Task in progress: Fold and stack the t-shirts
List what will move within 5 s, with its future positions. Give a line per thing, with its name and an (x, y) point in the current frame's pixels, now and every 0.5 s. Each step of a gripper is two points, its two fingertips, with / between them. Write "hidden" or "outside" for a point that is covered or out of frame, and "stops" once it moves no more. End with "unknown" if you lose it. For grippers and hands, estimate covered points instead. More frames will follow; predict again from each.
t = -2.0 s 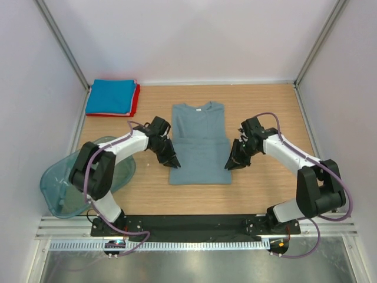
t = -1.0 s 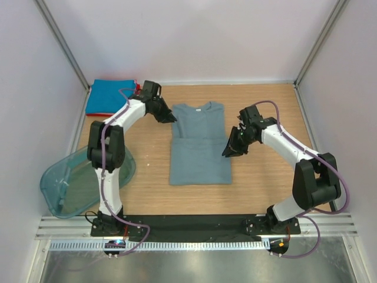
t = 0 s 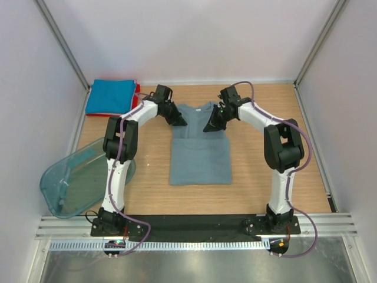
grey-blue t-shirt: (200, 145) (200, 145) (200, 145) (200, 145) (200, 145) (200, 145) (200, 145) (200, 145) (200, 145) (200, 144) (200, 137)
robot's left gripper: (186, 125)/(186, 124) (188, 126)/(188, 125) (189, 123)/(189, 123) (189, 121)/(190, 120) (188, 117)/(189, 116) (171, 121)/(174, 119) (166, 170)/(171, 167) (164, 182)/(170, 178) (168, 185)/(172, 181) (169, 182)/(169, 182) (168, 167)/(168, 167)
robot's right gripper: (204, 131)/(204, 131) (185, 137)/(185, 137) (184, 137)/(184, 137) (185, 137)/(185, 137) (186, 136)/(187, 136) (200, 127)/(208, 132) (219, 167)/(232, 173) (223, 179)/(234, 184) (224, 180)/(231, 185) (228, 181)/(228, 181) (230, 168)/(230, 168)

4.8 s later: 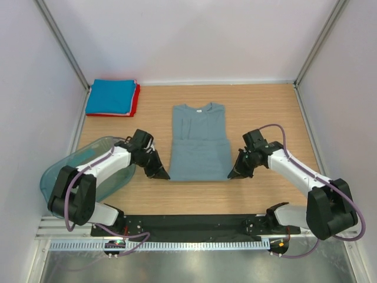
grey-blue t-shirt: (200, 143) (199, 130) (200, 126) (199, 121) (199, 118) (199, 117) (198, 118) (198, 118) (198, 118) (199, 119) (200, 132)
robot's left gripper: (169, 178)/(169, 178) (167, 148)/(167, 148) (172, 114)/(172, 114) (172, 102)/(172, 102) (175, 95)/(176, 93) (173, 97)/(175, 94) (186, 115)/(189, 113) (179, 104)/(184, 101) (169, 123)/(175, 121) (170, 128)/(173, 127) (171, 143)/(171, 143)
robot's right gripper: (230, 177)/(230, 177) (230, 151)/(230, 151) (229, 122)/(229, 122) (219, 107)/(219, 107) (217, 99)/(224, 106) (221, 105)/(229, 112) (222, 123)/(228, 127) (220, 127)/(228, 133) (218, 129)/(225, 135) (219, 134)/(222, 136) (223, 149)/(224, 149)

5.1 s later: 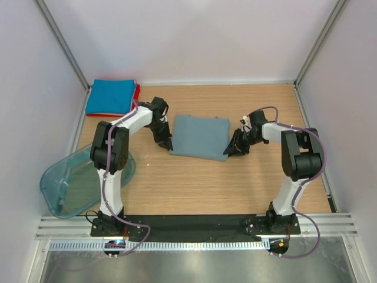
robot's left gripper: (170, 149)/(172, 149) (180, 119)/(183, 117) (180, 119)/(184, 117) (175, 112)/(179, 110) (182, 149)/(187, 147) (178, 130)/(184, 128) (179, 119)/(184, 116) (175, 121)/(180, 118) (177, 134)/(182, 131) (173, 140)/(180, 136) (175, 130)/(181, 126)
robot's right gripper: (225, 153)/(228, 155) (226, 132)/(229, 134) (218, 121)/(220, 124) (219, 109)/(220, 113) (209, 141)/(211, 144) (212, 141)/(214, 144) (218, 162)/(221, 165) (225, 156)/(230, 160) (226, 150)/(230, 153) (235, 158)/(240, 160) (235, 145)/(240, 147)

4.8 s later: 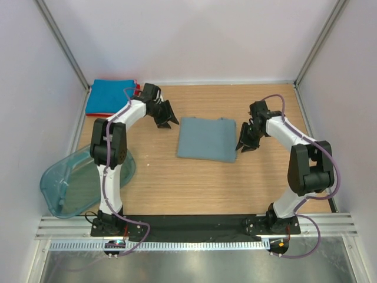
grey-blue t-shirt: (207, 139) (207, 139) (207, 139) (210, 141) (208, 141) (195, 136) (164, 118) (138, 99) (127, 91) (117, 93) (115, 94)
robot's left gripper: (172, 128)/(179, 124) (180, 128)/(186, 124) (183, 127)/(189, 124) (189, 126)/(189, 126) (187, 128)/(187, 128) (180, 113)/(180, 113) (143, 101)/(143, 101) (129, 75)/(129, 75) (106, 68)/(106, 68) (87, 86)/(94, 83) (94, 93)/(103, 88)
robot's right gripper: (237, 149)/(242, 151) (221, 143)/(226, 144) (220, 146)/(225, 148) (222, 147)/(227, 148) (226, 149)/(232, 151) (228, 150)/(233, 151) (223, 145)/(228, 147) (218, 146)/(223, 148) (216, 144)/(220, 145) (215, 144)/(219, 145) (213, 140)/(216, 141)

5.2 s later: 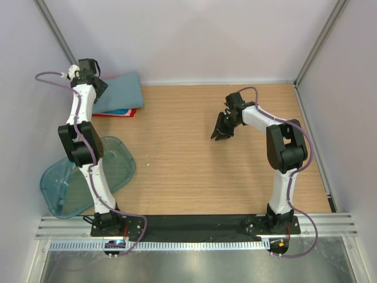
robot's left gripper: (97, 99)/(103, 91) (102, 114)/(102, 104) (93, 113)/(92, 103) (93, 115)/(92, 105) (91, 105)/(91, 105) (85, 101)/(85, 101) (82, 101)/(82, 101) (80, 105)/(81, 101) (91, 91)/(96, 85) (92, 114)/(97, 108) (110, 103)/(115, 98)
robot's right gripper: (212, 138)/(215, 140) (212, 137)/(215, 139) (212, 136)/(216, 138) (212, 136)/(215, 138) (212, 136)/(215, 138) (211, 136)/(215, 138) (212, 135)/(216, 137) (213, 138)/(216, 140) (214, 134)/(218, 136) (218, 138)/(222, 140) (222, 133)/(229, 137)

